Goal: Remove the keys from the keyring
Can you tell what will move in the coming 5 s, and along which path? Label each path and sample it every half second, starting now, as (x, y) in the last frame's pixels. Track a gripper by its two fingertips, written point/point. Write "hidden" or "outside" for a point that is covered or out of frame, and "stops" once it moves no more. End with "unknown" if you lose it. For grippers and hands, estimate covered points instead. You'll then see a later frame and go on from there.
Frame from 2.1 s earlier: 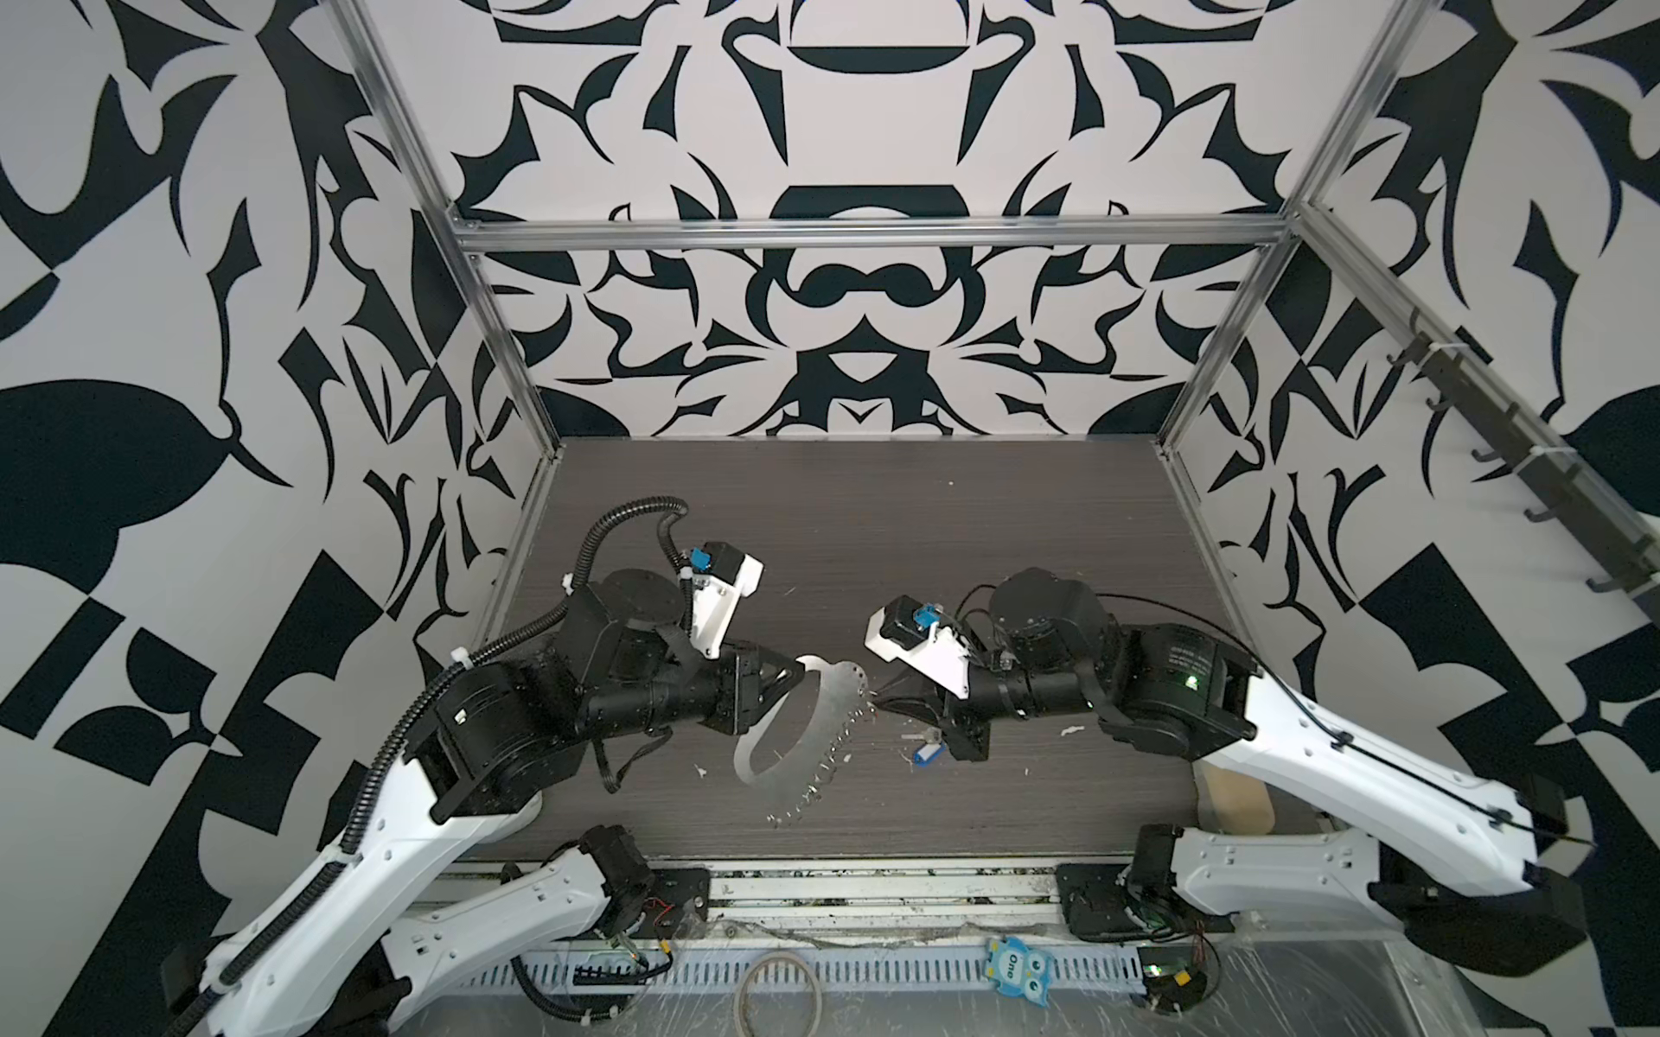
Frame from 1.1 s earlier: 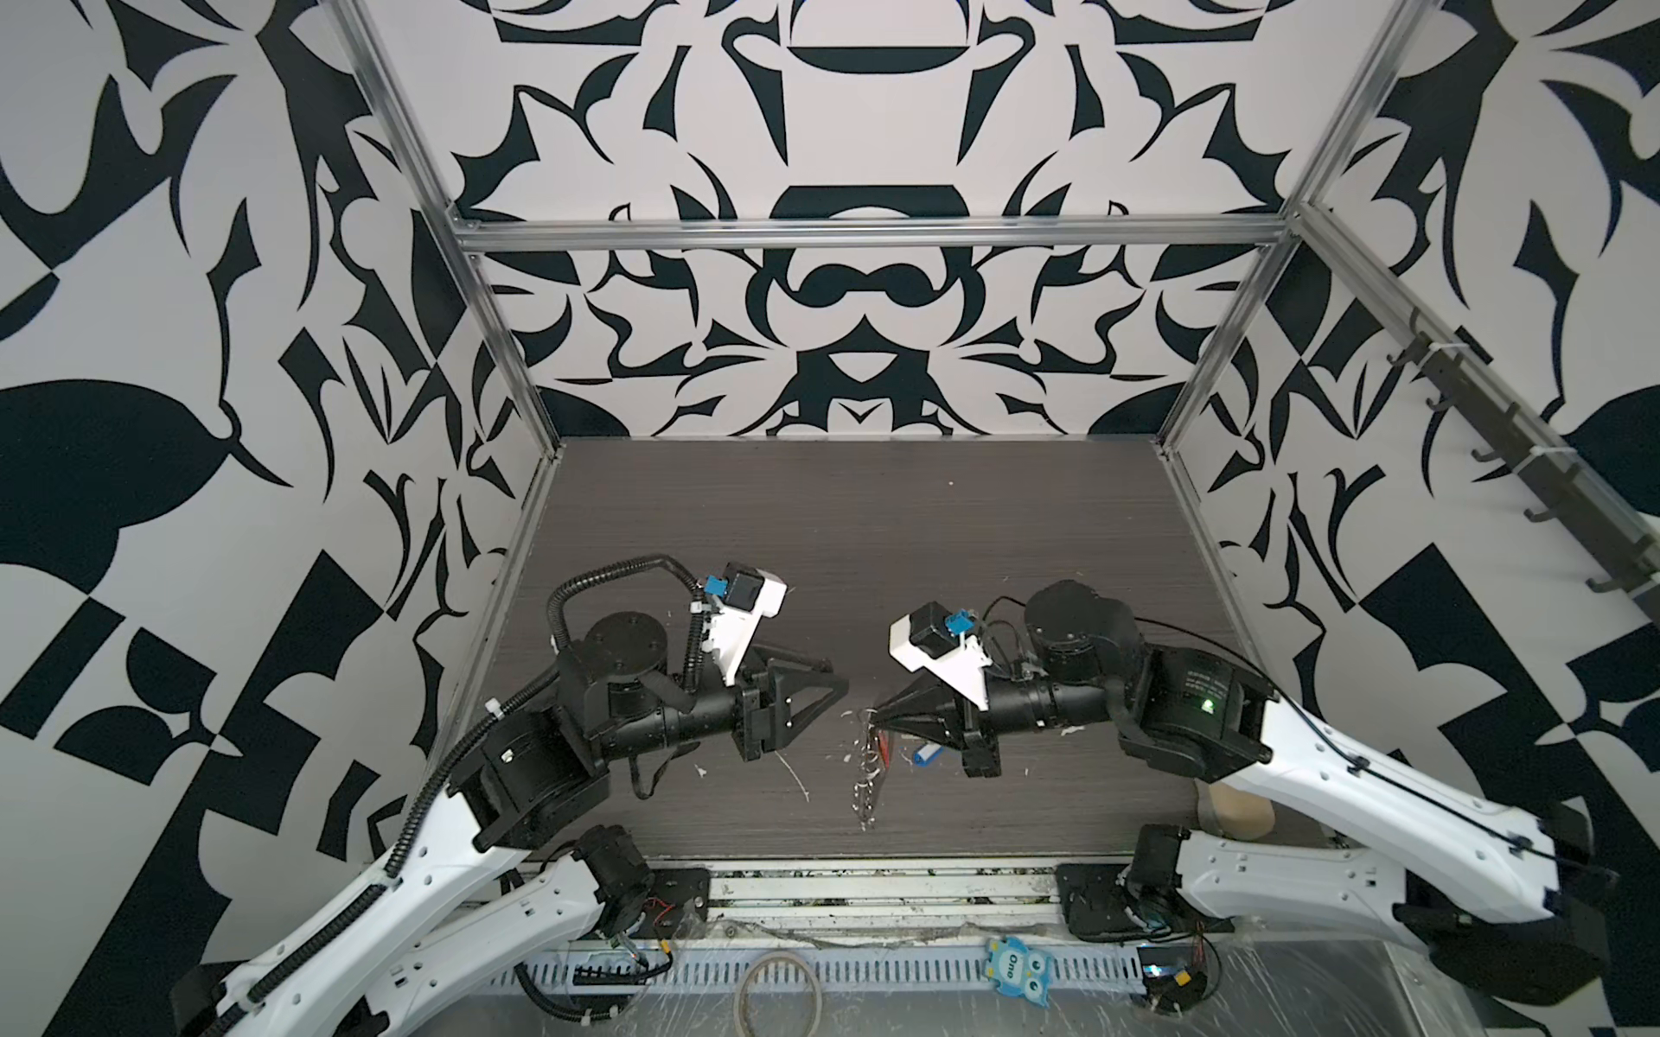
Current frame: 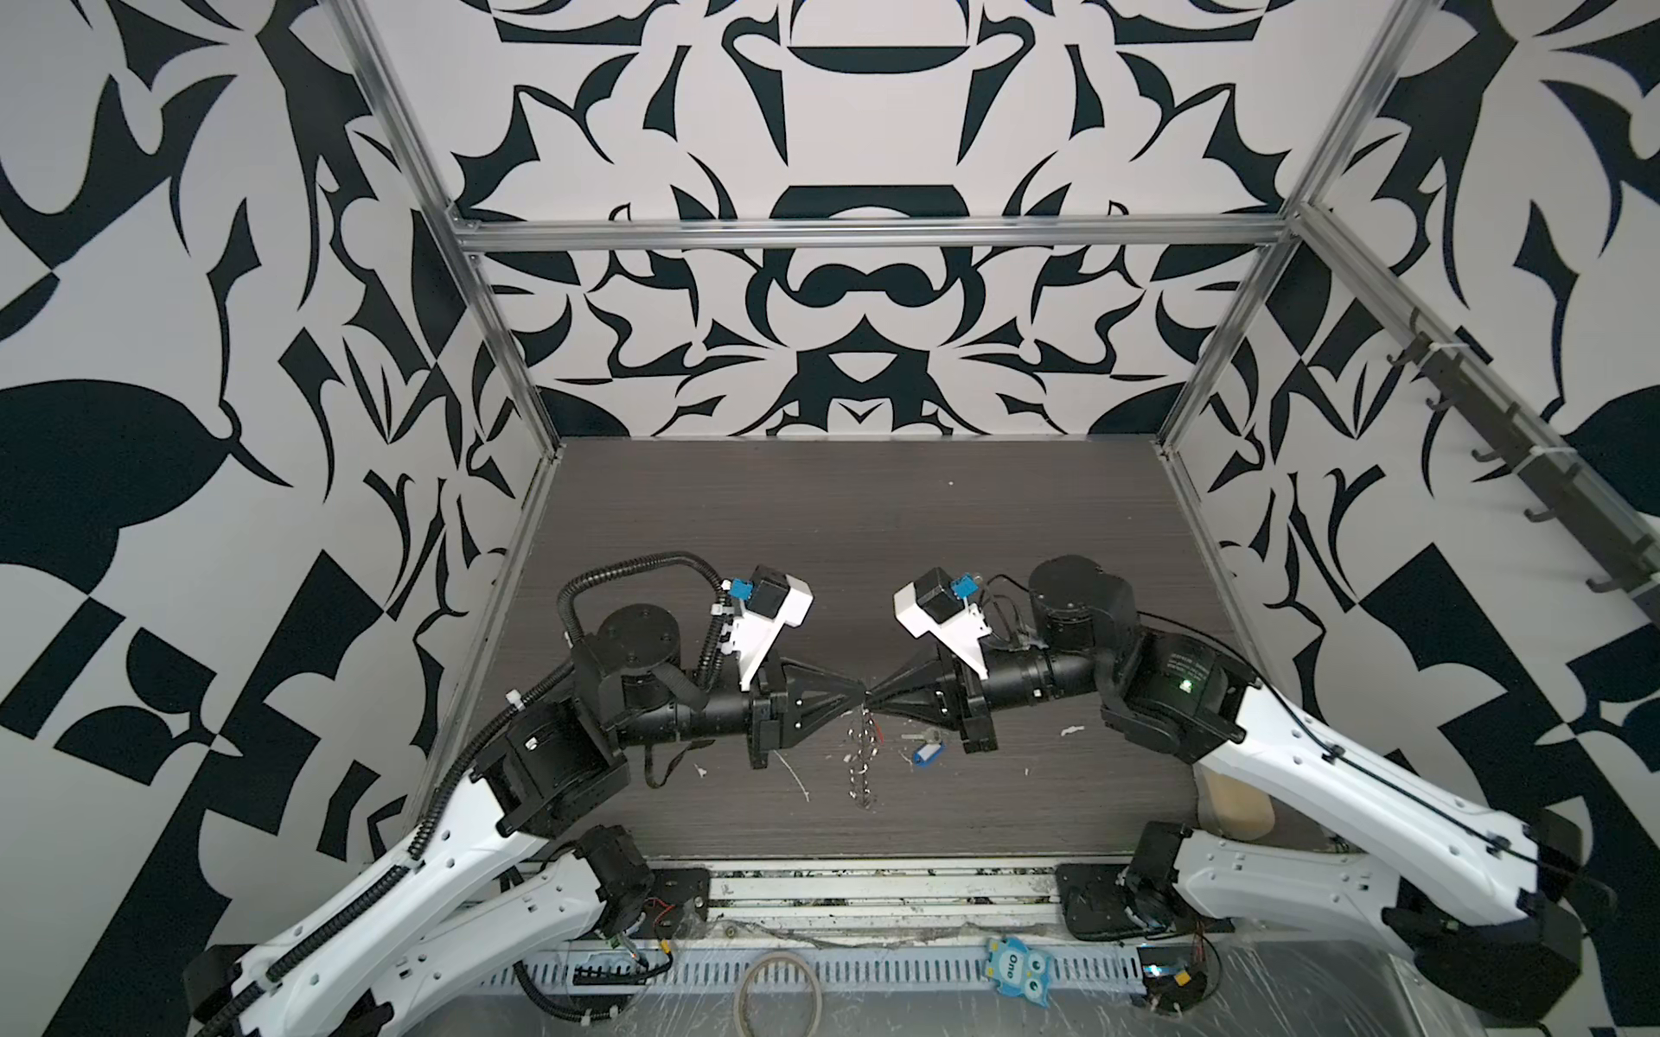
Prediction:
metal keyring plate with small rings: (859, 749) (866, 741) (860, 713) (850, 708) (850, 731) (864, 735) (866, 750) (855, 740) stops
red-headed key: (871, 731) (874, 726) (861, 700) (852, 689) (857, 702) stops
left gripper: (864, 687)/(864, 697) (864, 684)/(864, 695) (851, 663)/(851, 671) (844, 652)/(844, 660) (849, 667)/(849, 675) (850, 672)/(850, 680) (845, 674)/(847, 685) (836, 675)/(843, 698) (850, 679)/(855, 697) (848, 677)/(848, 684) (848, 677)/(848, 684)
right gripper: (866, 692)/(866, 703) (869, 687)/(869, 697) (897, 646)/(888, 674) (888, 644)/(874, 671) (876, 654)/(865, 682) (858, 667)/(854, 688) stops

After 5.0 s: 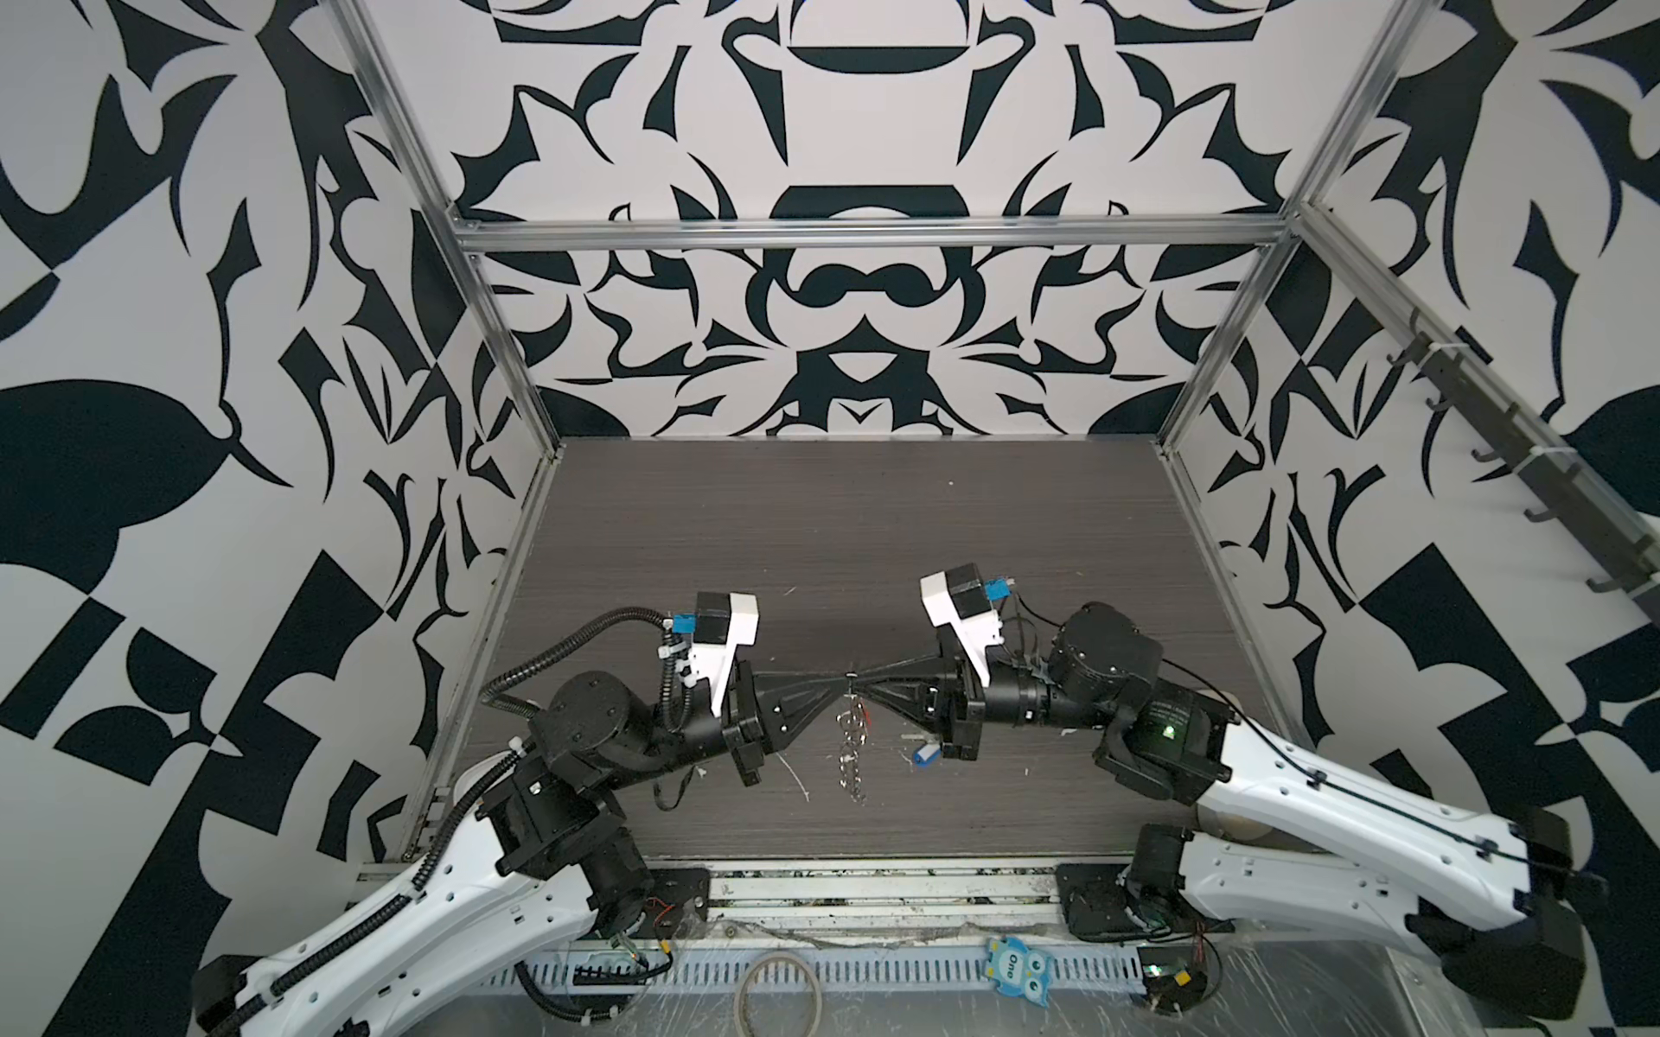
metal keyring plate with small rings: (851, 736) (843, 718) (838, 708) (838, 710) (835, 708) (831, 710) (828, 710) (833, 717) (844, 734) (839, 749) (839, 756)
red-headed key: (861, 713) (851, 695) (850, 690) (848, 690) (848, 685) (850, 680) (851, 679) (856, 676) (866, 697) (864, 710) (862, 719)
left gripper: (848, 677)/(848, 684) (843, 661)/(843, 669) (838, 653)/(838, 661) (838, 653)/(838, 661) (838, 653)/(838, 661) (838, 653)/(838, 661) (840, 653)/(840, 661) (836, 661)/(836, 668) (838, 683)/(838, 691) (838, 702)/(838, 710) (835, 705)/(835, 715)
right gripper: (851, 677)/(851, 687) (897, 661)/(887, 700) (877, 665)/(863, 703) (858, 668)/(850, 709) (858, 660)/(848, 692) (854, 658)/(841, 690) (851, 663)/(840, 692) (850, 674)/(848, 681) (858, 684)/(858, 692) (855, 693)/(855, 702) (849, 700)/(849, 711)

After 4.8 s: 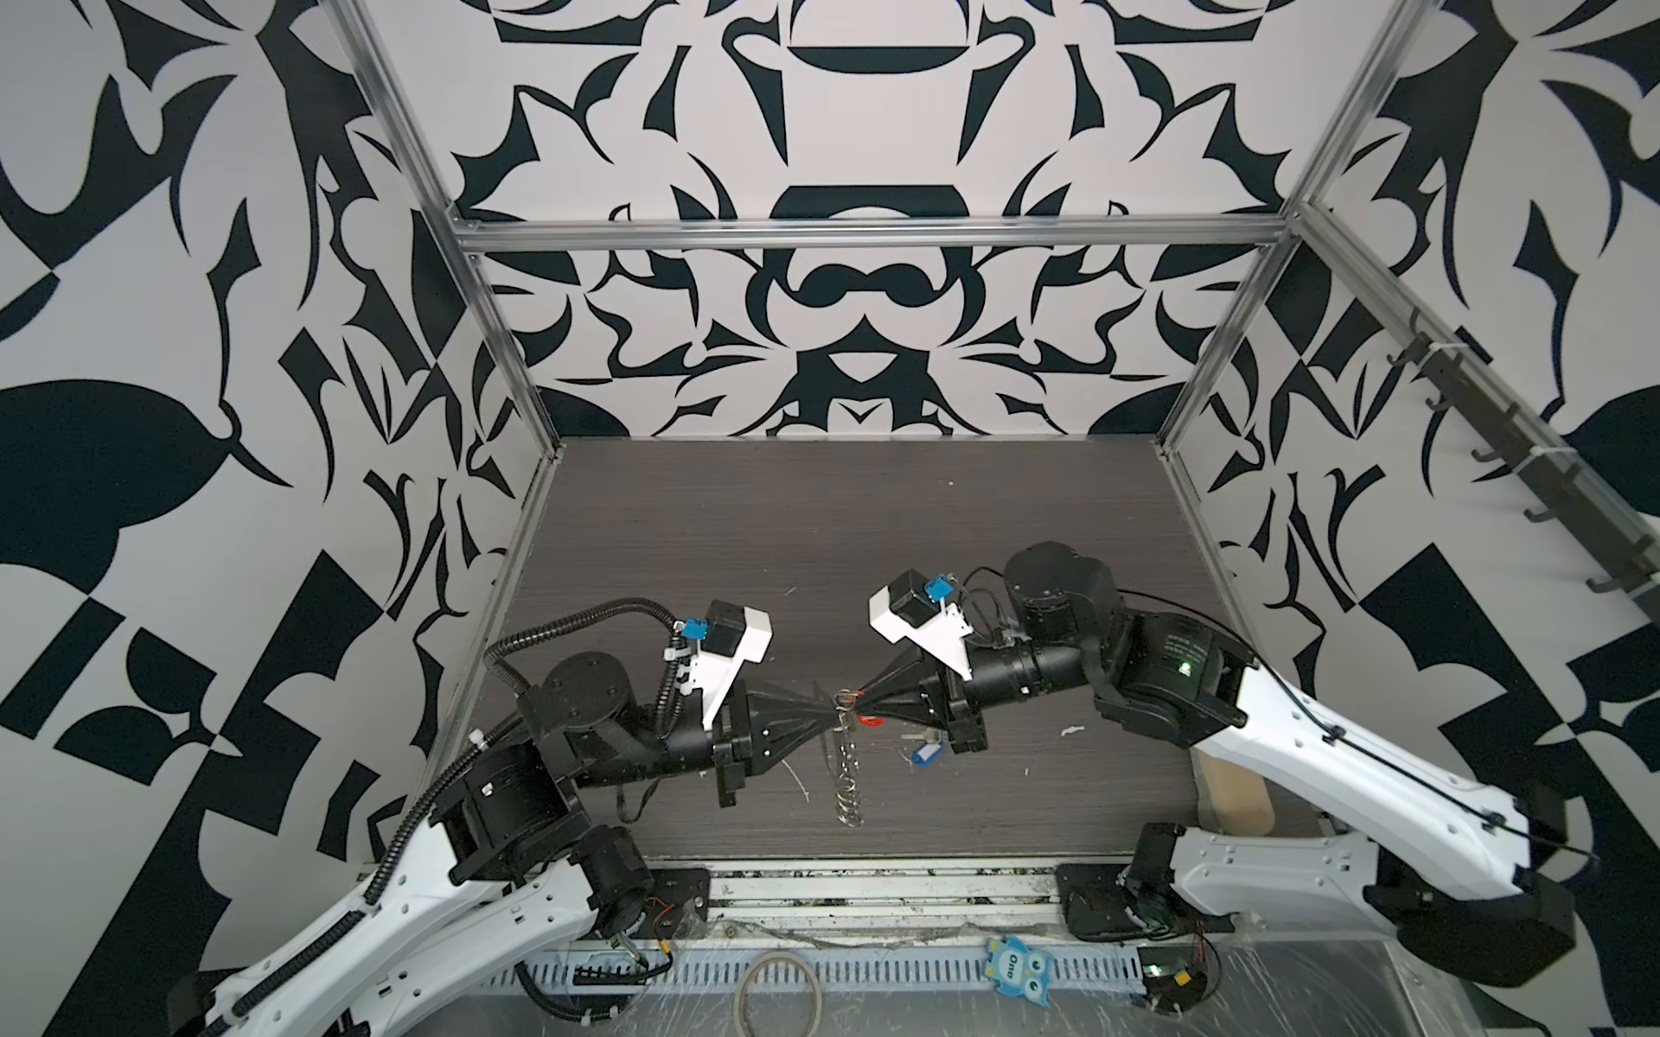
metal keyring plate with small rings: (843, 757) (833, 754) (837, 748) (835, 748) (816, 758) (794, 766) (809, 751) (812, 754) (814, 761) (827, 760) (853, 755)
right gripper: (853, 697)/(853, 708) (843, 705)/(843, 716) (866, 692)/(859, 719) (866, 670)/(856, 708) (844, 665)/(836, 697) (832, 682)/(830, 703) (852, 680)/(845, 712) (848, 680)/(838, 722) (836, 688)/(829, 721) (835, 700)/(833, 717) (846, 704)/(846, 714)

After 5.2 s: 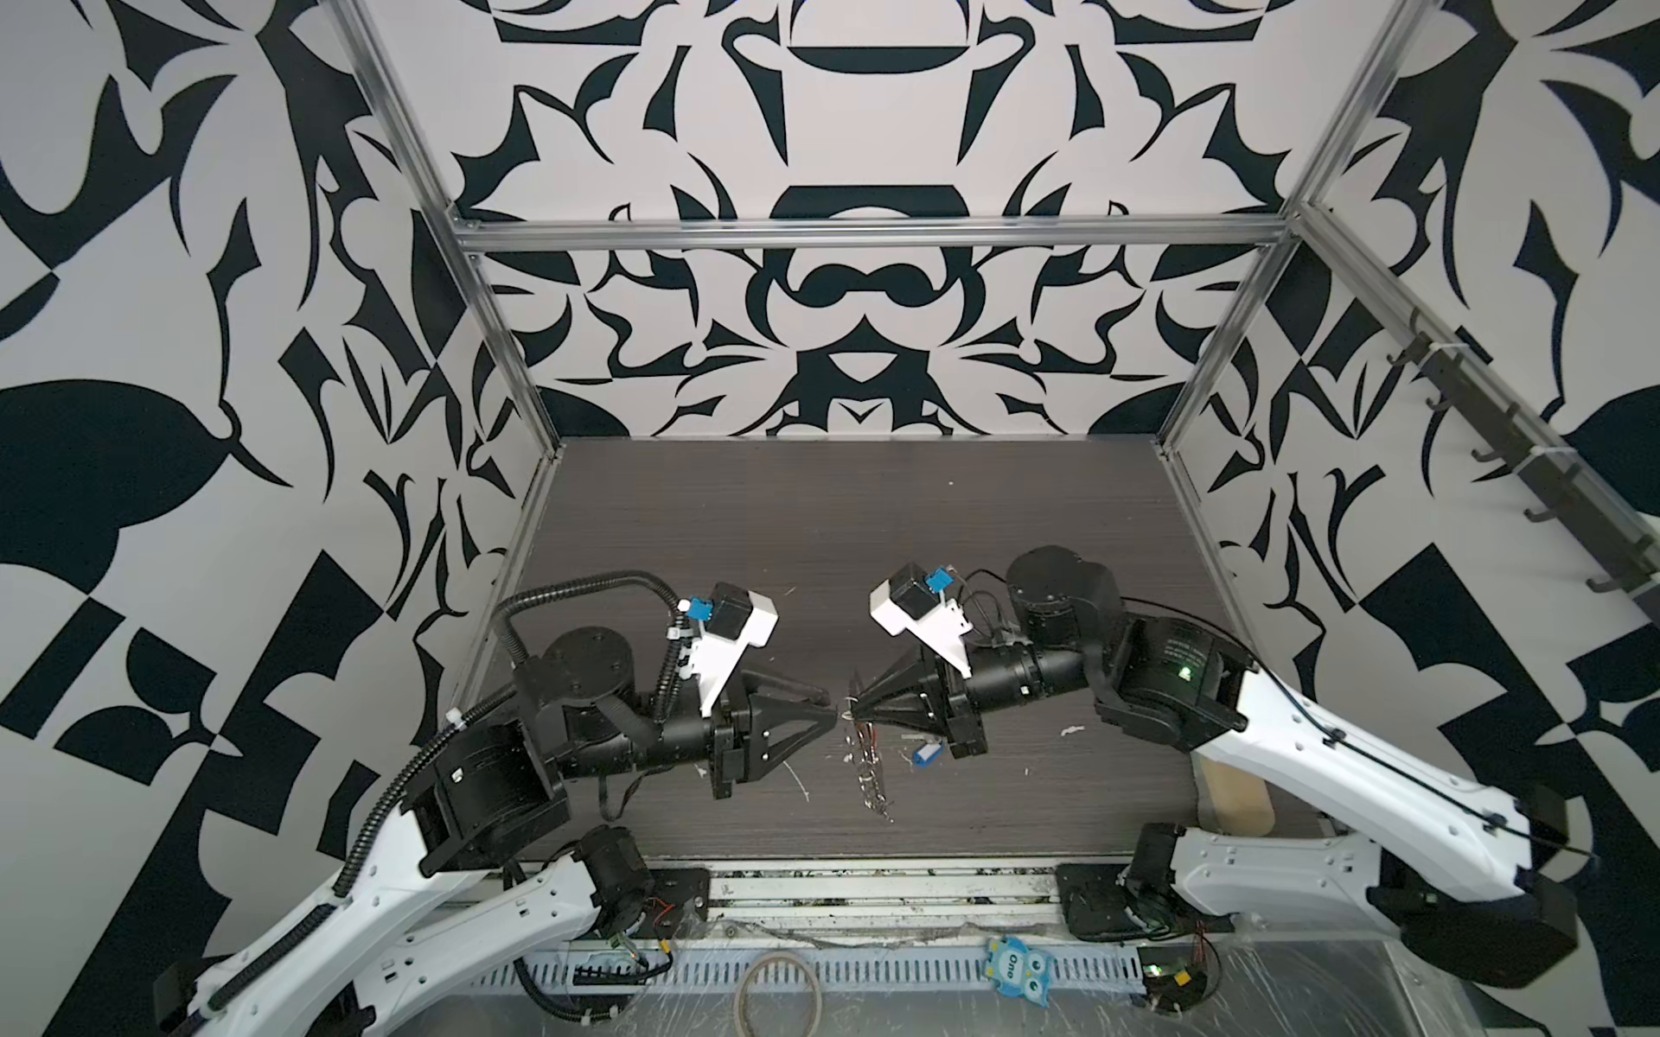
metal keyring plate with small rings: (866, 752) (871, 760) (864, 767) (835, 741) (846, 734) (843, 729) (824, 733) (821, 736) (820, 739) (826, 742) (843, 751)
red-headed key: (866, 736) (871, 747) (869, 747) (851, 710) (853, 695) (862, 701) (854, 712) (846, 700) (842, 706) (842, 713) (847, 727)
left gripper: (827, 692)/(840, 718) (835, 713)/(843, 734) (846, 716)/(846, 726) (830, 692)/(830, 700) (833, 677)/(833, 684) (835, 672)/(835, 680) (828, 676)/(828, 684) (826, 679)/(826, 686) (821, 682)/(821, 690) (820, 682)/(822, 694) (813, 682)/(822, 706)
right gripper: (853, 703)/(853, 713) (853, 718)/(853, 728) (851, 718)/(851, 728) (871, 679)/(866, 721) (864, 658)/(856, 700) (855, 671)/(849, 689) (839, 688)/(836, 704) (859, 676)/(846, 710) (856, 668)/(846, 700) (842, 680)/(838, 701) (845, 695)/(845, 709)

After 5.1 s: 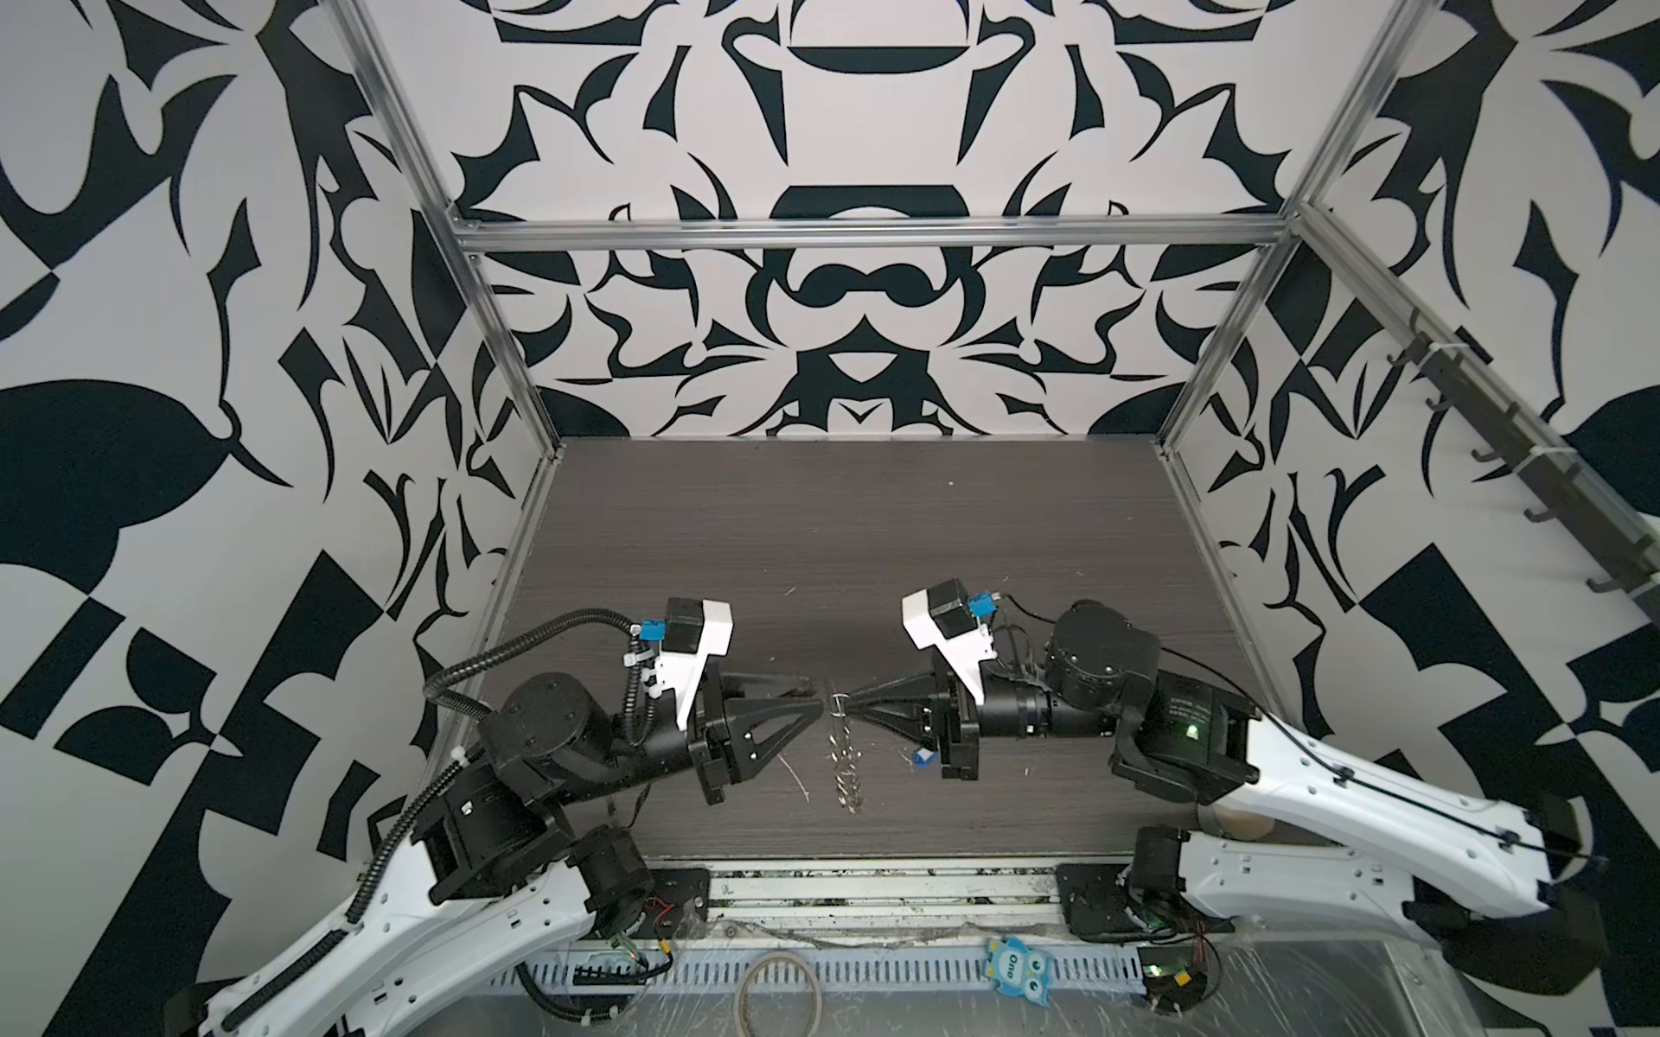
left gripper: (812, 682)/(822, 708) (838, 690)/(848, 710) (853, 708)/(856, 721) (853, 708)/(853, 718) (831, 697)/(831, 705) (836, 693)/(836, 703) stops
right gripper: (846, 697)/(846, 710) (861, 710)/(861, 723) (864, 710)/(864, 723) (861, 708)/(861, 721) (887, 668)/(877, 711) (871, 665)/(856, 712) (864, 678)/(854, 722) (858, 690)/(850, 719) (858, 706)/(849, 730) (867, 695)/(852, 737) (849, 675)/(844, 705)

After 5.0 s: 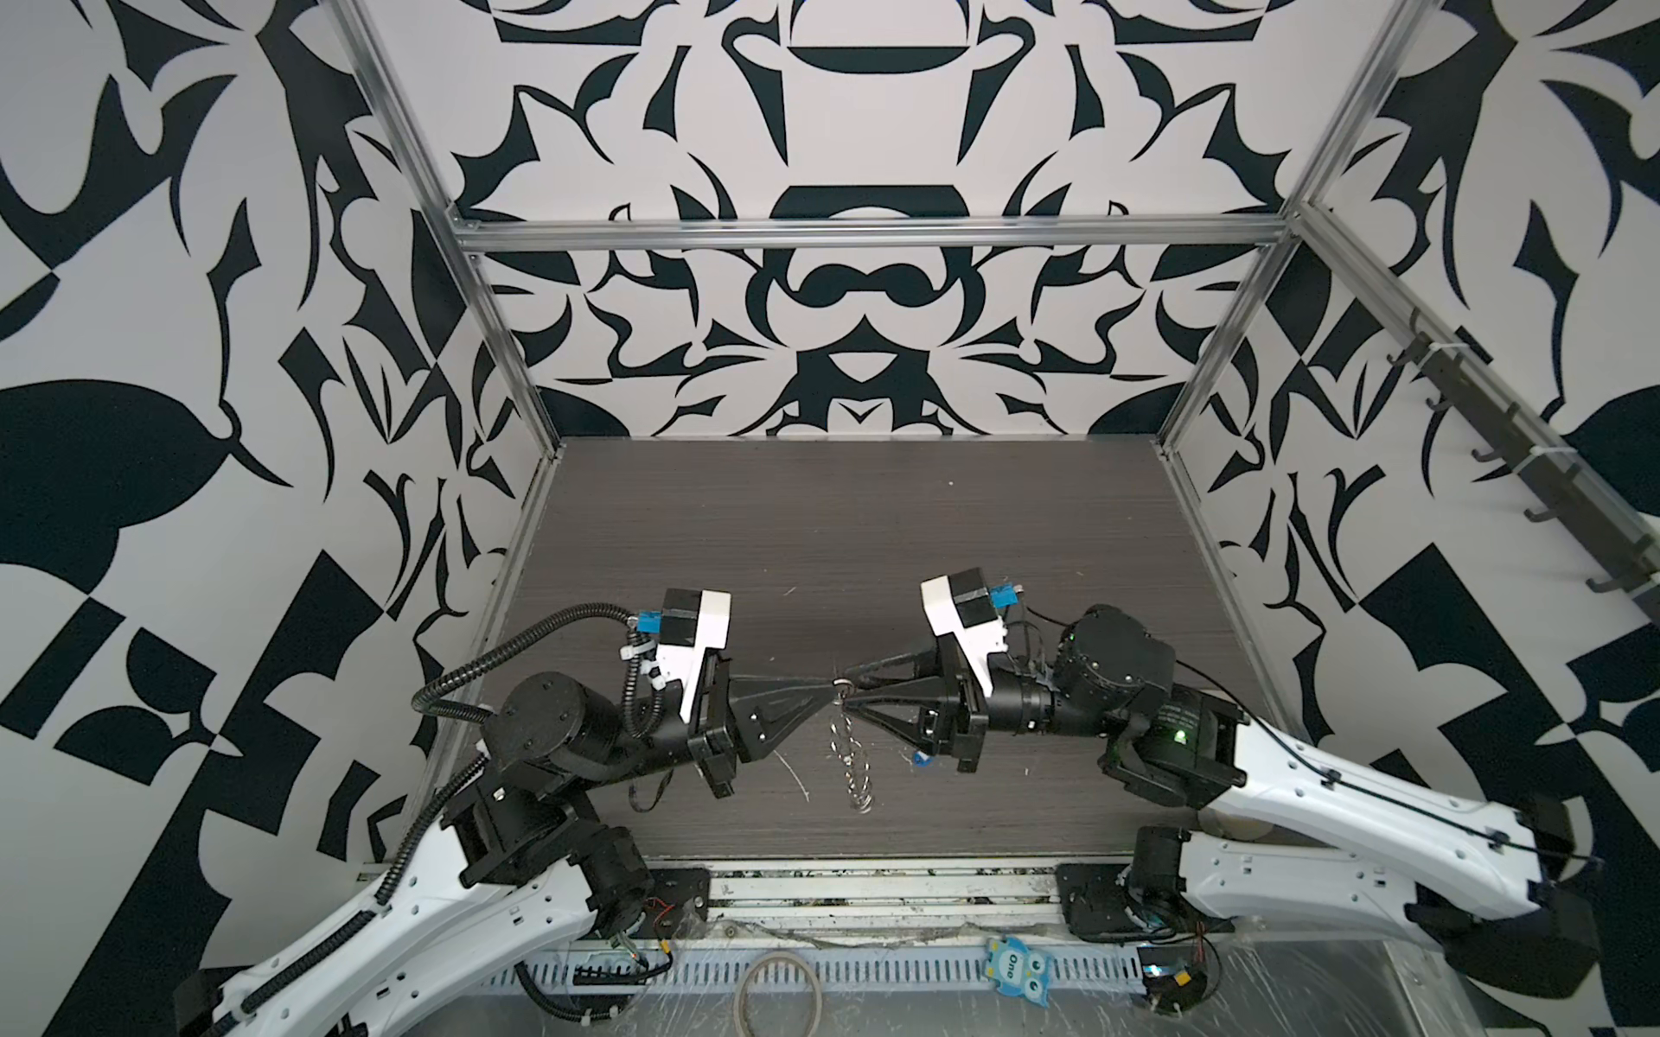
red-headed key: (851, 710) (847, 721) (857, 736) (866, 754) (866, 752) (864, 752) (862, 745) (861, 729) (859, 717) stops
left gripper: (835, 684)/(835, 692) (833, 682)/(835, 696) (835, 686)/(840, 707) (841, 698)/(846, 719) (848, 713)/(848, 726) (850, 716)/(850, 728) (848, 714)/(848, 725) (844, 705)/(844, 714) (839, 697)/(839, 705) stops
right gripper: (848, 674)/(843, 703) (845, 691)/(845, 703) (852, 706)/(852, 716) (861, 726)/(861, 736) (859, 726)/(859, 736) (858, 726)/(858, 736) (852, 707)/(852, 733) (864, 686)/(859, 728) (870, 680)/(862, 724) (859, 685)/(854, 718) (856, 687)/(851, 713)

